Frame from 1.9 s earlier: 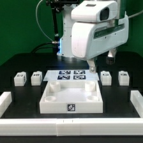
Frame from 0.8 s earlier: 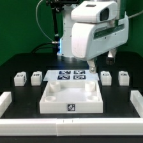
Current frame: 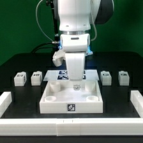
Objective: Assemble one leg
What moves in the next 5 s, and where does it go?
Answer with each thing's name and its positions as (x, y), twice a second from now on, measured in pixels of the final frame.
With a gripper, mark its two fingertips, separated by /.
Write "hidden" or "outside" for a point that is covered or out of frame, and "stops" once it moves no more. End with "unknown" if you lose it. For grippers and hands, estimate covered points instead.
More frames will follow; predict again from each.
white square tabletop: (71, 97) (70, 97) (70, 97) (70, 98) (69, 99) (69, 101) (69, 102) (77, 106) (101, 108) (107, 109) (107, 109)
robot gripper: (77, 90)/(77, 79) (78, 90)/(78, 80) (76, 85)/(77, 76) (76, 89)/(77, 79) (75, 93)/(76, 82) (75, 93)/(76, 87) (76, 92)/(76, 89) (81, 94)/(81, 91) (101, 96)/(101, 93) (106, 100)/(103, 91) (106, 91)/(108, 81)

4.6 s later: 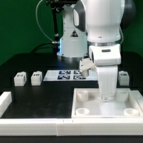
white table leg with tags: (124, 78) (124, 78) (124, 78) (124, 78) (124, 78) (124, 78) (124, 78) (124, 78) (125, 78) (126, 74) (128, 52)
robot gripper: (105, 101)/(103, 90) (106, 88)/(109, 78) (108, 76)/(116, 67) (110, 66)/(125, 60) (115, 63)/(138, 62) (115, 67)/(140, 66) (115, 72)/(140, 72) (115, 78)/(139, 79) (118, 79)/(135, 79) (121, 75)/(132, 75) (121, 52)/(135, 51)

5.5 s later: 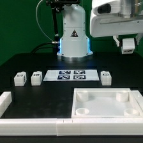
white table leg with tags: (128, 46) (124, 51) (126, 61) (129, 72) (132, 86) (136, 93) (135, 93) (134, 94) (132, 96) (134, 97) (134, 97)
robot gripper: (121, 44)/(136, 43) (115, 48)/(133, 45) (118, 57)/(136, 55) (120, 67)/(139, 64) (122, 81)/(141, 78) (126, 88)/(142, 84) (126, 88)/(142, 85) (125, 90)/(142, 87) (122, 92)/(142, 89) (118, 95)/(142, 91) (116, 96)/(142, 92)

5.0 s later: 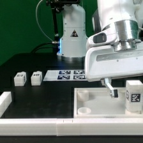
robot gripper: (116, 96)/(142, 92) (112, 85)/(142, 81) (121, 94)/(142, 90) (123, 93)/(142, 93) (125, 92)/(142, 96) (127, 91)/(141, 100) (126, 92)/(142, 103) (120, 94)/(142, 99) (119, 96)/(142, 96) (124, 95)/(142, 97) (127, 94)/(138, 100)

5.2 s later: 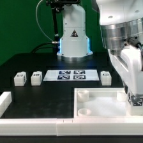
robot gripper: (127, 93)/(136, 101) (123, 93)/(141, 102) (118, 98)/(142, 97) (128, 97)/(142, 98) (126, 95)/(142, 101) (126, 94)/(138, 103) (122, 95)/(142, 102) (121, 97)/(142, 97) (126, 96)/(142, 98) (129, 95)/(142, 101) (132, 97)/(138, 106)

